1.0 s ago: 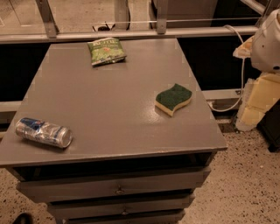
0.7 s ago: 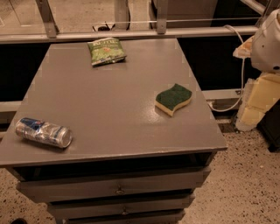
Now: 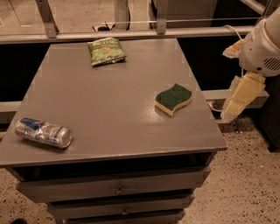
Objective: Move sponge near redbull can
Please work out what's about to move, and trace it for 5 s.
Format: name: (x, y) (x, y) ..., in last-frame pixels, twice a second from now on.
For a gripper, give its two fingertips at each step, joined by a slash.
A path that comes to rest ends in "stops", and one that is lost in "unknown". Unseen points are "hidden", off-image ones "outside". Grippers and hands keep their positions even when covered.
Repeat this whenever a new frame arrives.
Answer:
green and yellow sponge: (174, 100) (174, 100) (174, 100) (174, 100) (174, 100) (172, 96) (172, 89) (167, 82) (154, 77) (134, 80) (115, 88)
robot gripper: (224, 118)/(224, 54) (208, 110)/(210, 55) (197, 106)/(201, 59) (189, 108)/(193, 68) (184, 108)/(187, 74) (179, 101)/(182, 82) (180, 94)/(182, 76) (176, 86)/(178, 68) (163, 82)/(166, 64) (143, 84)/(146, 66) (125, 92)/(127, 73)

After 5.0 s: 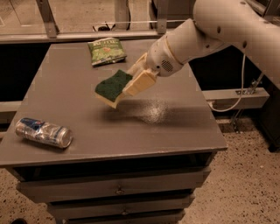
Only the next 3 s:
green and yellow sponge: (115, 88) (102, 99) (95, 105) (92, 110) stops
robot gripper: (125, 92)/(127, 73) (111, 102)/(114, 84) (105, 109)/(108, 90) (102, 113)/(105, 94) (100, 115)/(104, 95) (101, 117)/(106, 92) (104, 126)/(111, 82)

